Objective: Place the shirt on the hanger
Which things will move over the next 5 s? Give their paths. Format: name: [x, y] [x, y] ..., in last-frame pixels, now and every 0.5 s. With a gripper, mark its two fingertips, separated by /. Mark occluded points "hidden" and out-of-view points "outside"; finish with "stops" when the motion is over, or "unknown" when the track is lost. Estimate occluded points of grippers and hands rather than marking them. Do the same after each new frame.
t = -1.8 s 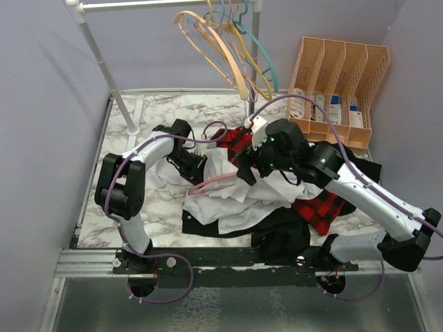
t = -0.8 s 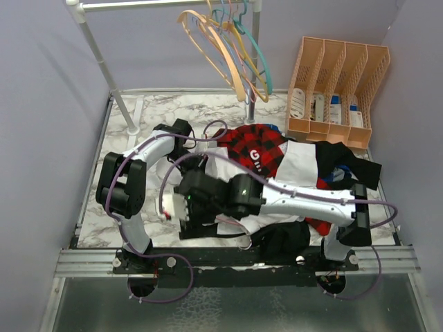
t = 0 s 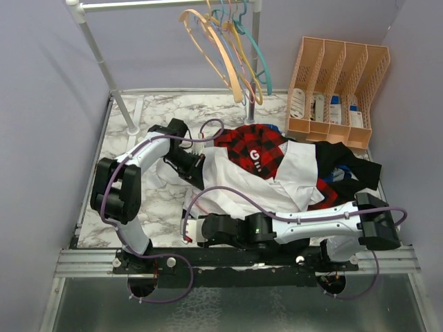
pink hanger: [220, 220] [219, 219] [219, 219] [218, 216] [217, 204] [221, 190] [231, 180] [237, 194] [243, 194] [248, 194] [255, 194]
robot's left gripper: [204, 189]/[204, 189] [204, 188]/[204, 188] [204, 187]/[204, 187] [203, 188]/[203, 188] [203, 172]/[203, 172] [205, 157]/[205, 158] [208, 144]/[208, 144] [223, 200]/[223, 201] [209, 156]/[216, 177] [198, 142]/[203, 161] [211, 150]/[204, 172]
robot's right gripper: [209, 230]/[210, 220] [211, 225]/[212, 214] [211, 224]/[211, 215] [211, 216]/[211, 215] [211, 206]/[212, 205] [213, 189]/[214, 189] [224, 169]/[225, 169] [225, 179]/[226, 179] [230, 170]/[231, 170] [231, 180]/[232, 180] [237, 181]/[238, 181]

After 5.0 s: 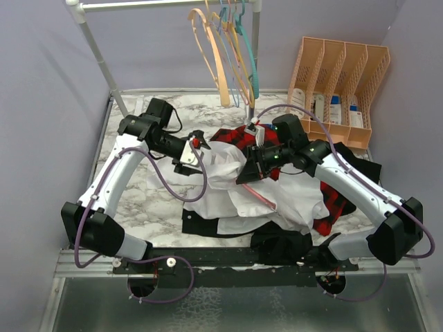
white shirt: [248, 188] [249, 190] [250, 191] [251, 192] [239, 187] [226, 182] [225, 179] [225, 177] [228, 171] [230, 164] [232, 152]
pink hanger: [255, 194] [258, 194] [258, 192] [258, 190] [242, 175] [226, 159] [226, 155] [227, 150] [233, 138] [236, 127] [228, 103]
robot's left gripper: [212, 150]/[204, 173] [219, 165]/[209, 185] [229, 172]/[223, 182] [231, 183]/[229, 185] [214, 172]/[213, 175] [198, 160]/[197, 162] [197, 160]/[196, 162] [198, 153]/[197, 155] [197, 141]/[197, 144] [196, 135]/[196, 138] [184, 114]/[185, 116]
robot's right gripper: [237, 181]/[238, 181] [235, 185]/[235, 184] [232, 182]/[233, 182] [232, 181]/[233, 178] [257, 149]/[271, 131] [277, 189]/[289, 172] [269, 180]/[275, 170] [264, 176]/[264, 175] [294, 157]/[295, 157] [314, 137]/[320, 133] [305, 126]/[334, 105]

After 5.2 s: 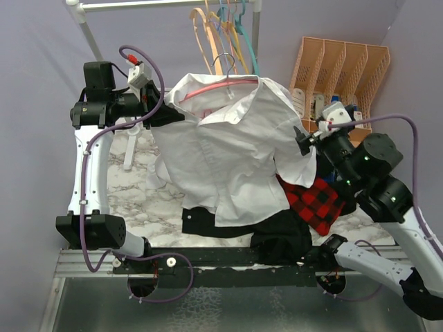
white shirt: [233, 147] [233, 149] [234, 147] [236, 141] [238, 146] [239, 151] [237, 154] [235, 158] [232, 162] [230, 166] [230, 167]
pink hanger: [225, 93] [227, 95] [231, 93] [230, 85] [234, 92] [238, 99] [237, 106] [235, 115] [232, 121] [232, 126] [241, 129]
robot's left gripper: [185, 113]/[185, 115] [187, 119]/[187, 121] [193, 116]/[193, 118] [190, 105]/[190, 106] [192, 112]/[192, 113] [201, 119]/[201, 121] [199, 122]/[199, 123] [199, 120]/[199, 121] [196, 117]/[196, 118] [200, 114]/[200, 117] [211, 118]/[206, 137]
robot's right gripper: [294, 125]/[322, 107] [300, 115]/[304, 113] [318, 100]/[319, 100] [304, 101]/[328, 88] [291, 123]/[311, 100] [281, 111]/[299, 89] [279, 116]/[280, 114] [278, 137]/[279, 135] [269, 145]/[269, 143] [257, 178]/[257, 177] [261, 171]/[261, 170]

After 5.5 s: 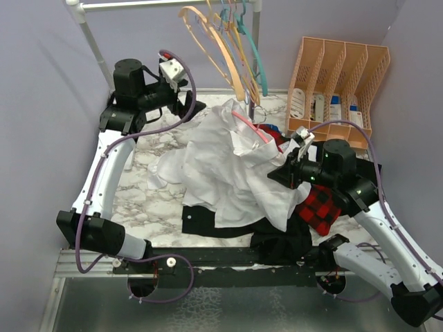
white shirt: [230, 168] [231, 173] [232, 177] [235, 182] [239, 185] [234, 181] [232, 184] stops
pink hanger: [249, 131] [250, 138] [247, 143] [242, 149] [239, 150] [239, 147] [236, 153] [227, 162] [225, 162] stops
robot's left gripper: [187, 82]/[204, 103] [186, 144]/[198, 160] [204, 149]/[204, 149] [201, 150]/[201, 150] [207, 172]/[207, 172] [200, 127]/[214, 146] [198, 126]/[212, 127] [196, 131]/[207, 129] [194, 140]/[206, 142] [208, 148]/[213, 150] [209, 146]/[209, 146]
robot's right gripper: [268, 174]/[269, 173] [274, 180]/[274, 179] [273, 184]/[274, 183] [268, 188]/[269, 187] [266, 185]/[267, 184] [268, 182]/[269, 181] [274, 185]/[275, 183] [269, 181]/[270, 179] stops

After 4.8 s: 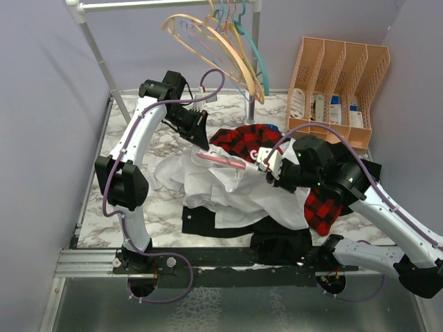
white shirt: [234, 189] [229, 182] [225, 177] [224, 174] [223, 172] [223, 172] [228, 177] [226, 185] [227, 177] [231, 176] [232, 178]
pink hanger: [224, 162] [226, 155] [227, 141] [221, 136] [216, 132] [210, 134] [225, 133] [230, 164] [238, 150] [238, 143] [237, 146]
robot's left gripper: [209, 149]/[209, 149] [205, 128]/[205, 128] [197, 139]/[198, 139] [195, 117]/[196, 117] [186, 103]/[186, 104] [191, 107]/[192, 107] [188, 149]/[203, 165] [178, 86]/[193, 115] [164, 96]/[172, 125] [159, 119]/[164, 147] [181, 128]/[181, 155]
robot's right gripper: [267, 180]/[268, 179] [267, 178]/[268, 176] [254, 168]/[255, 167] [247, 170]/[248, 169] [240, 168]/[241, 167] [237, 168]/[238, 167] [244, 161]/[245, 161] [253, 190]/[254, 188] [263, 178]/[263, 177] [265, 170]/[265, 168] [264, 176]/[265, 174]

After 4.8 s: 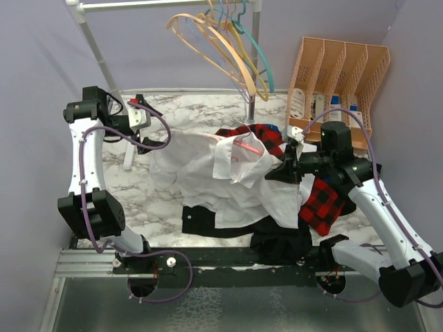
white shirt: [232, 178] [232, 178] [232, 177] [231, 175] [228, 172] [227, 168] [230, 172] [230, 181] [226, 182] [222, 183] [219, 182]
pink hanger: [237, 147] [237, 146] [238, 145] [236, 145] [236, 142] [235, 138] [232, 142] [226, 151] [213, 152] [200, 149] [193, 145]
robot's left gripper: [164, 115]/[168, 143] [183, 138]/[181, 159] [173, 142]/[172, 152] [159, 130]/[159, 130] [149, 125]/[149, 126] [144, 124]/[144, 124] [121, 124]/[131, 141] [121, 88]/[136, 114] [136, 86]/[154, 100] [116, 45]/[145, 49] [107, 58]/[139, 57]
robot's right gripper: [265, 175]/[265, 174] [265, 175]/[265, 174] [265, 175]/[265, 173] [267, 177]/[267, 176] [266, 174]/[266, 173] [265, 168]/[265, 167] [266, 164]/[266, 163] [258, 177]/[258, 176] [246, 172]/[246, 170] [225, 183]/[226, 182] [205, 177]/[206, 176]

